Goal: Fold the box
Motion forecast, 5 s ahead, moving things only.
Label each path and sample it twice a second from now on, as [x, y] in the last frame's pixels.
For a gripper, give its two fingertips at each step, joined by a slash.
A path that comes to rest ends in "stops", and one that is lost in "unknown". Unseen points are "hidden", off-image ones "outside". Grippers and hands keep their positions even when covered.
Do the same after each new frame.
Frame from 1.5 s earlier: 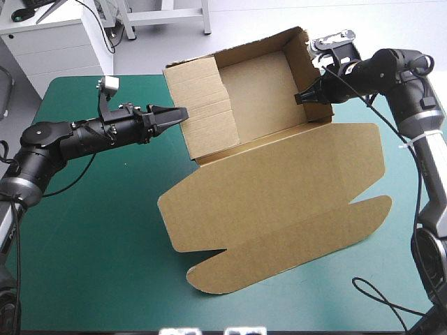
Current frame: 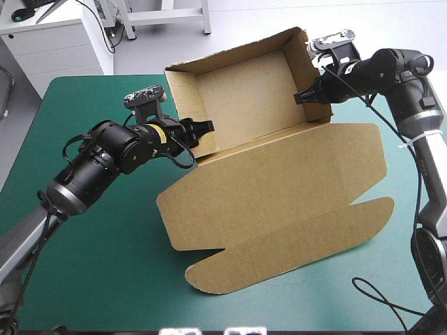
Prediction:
brown cardboard box: [267, 162] [269, 164] [267, 169] [255, 187] [254, 193] stops
left gripper: [198, 142]/[193, 143] [194, 141]/[190, 143] [197, 133]/[192, 133] [198, 137]/[193, 138] [199, 142]/[195, 142] [200, 144]/[194, 144] [207, 145]/[186, 146] [209, 121]/[179, 123] [180, 82]/[142, 88] [135, 127]/[114, 148] [85, 221]/[95, 265]
right gripper: [312, 95]/[316, 94] [312, 97]/[317, 95] [314, 108]/[319, 107] [306, 132]/[311, 132] [303, 140]/[308, 140] [302, 141]/[307, 141] [294, 146]/[313, 146] [287, 125]/[315, 124] [293, 107]/[323, 106] [295, 117]/[322, 115] [293, 141]/[314, 139]

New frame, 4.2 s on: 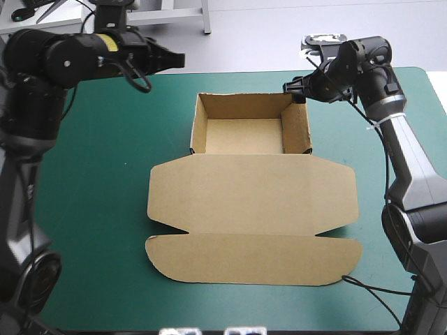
brown cardboard box: [252, 191] [252, 191] [263, 184] [328, 138] [382, 118] [384, 179] [377, 186] stops
left gripper: [166, 67]/[126, 74] [116, 162]/[107, 191] [75, 242]/[92, 291] [80, 247]/[95, 297] [84, 251]/[98, 301] [85, 251]/[98, 301] [85, 251]/[98, 301] [86, 252]/[99, 302] [89, 255]/[101, 306] [89, 257]/[102, 314] [90, 258]/[103, 317]
right gripper: [297, 102]/[327, 100] [295, 126]/[319, 124] [305, 140]/[323, 139] [383, 106]/[391, 106] [446, 92]/[446, 93] [445, 145]/[446, 147] [440, 137]/[446, 141] [412, 138]/[421, 130] [359, 204]/[372, 161] [363, 281]/[386, 227] [362, 309]/[389, 254]

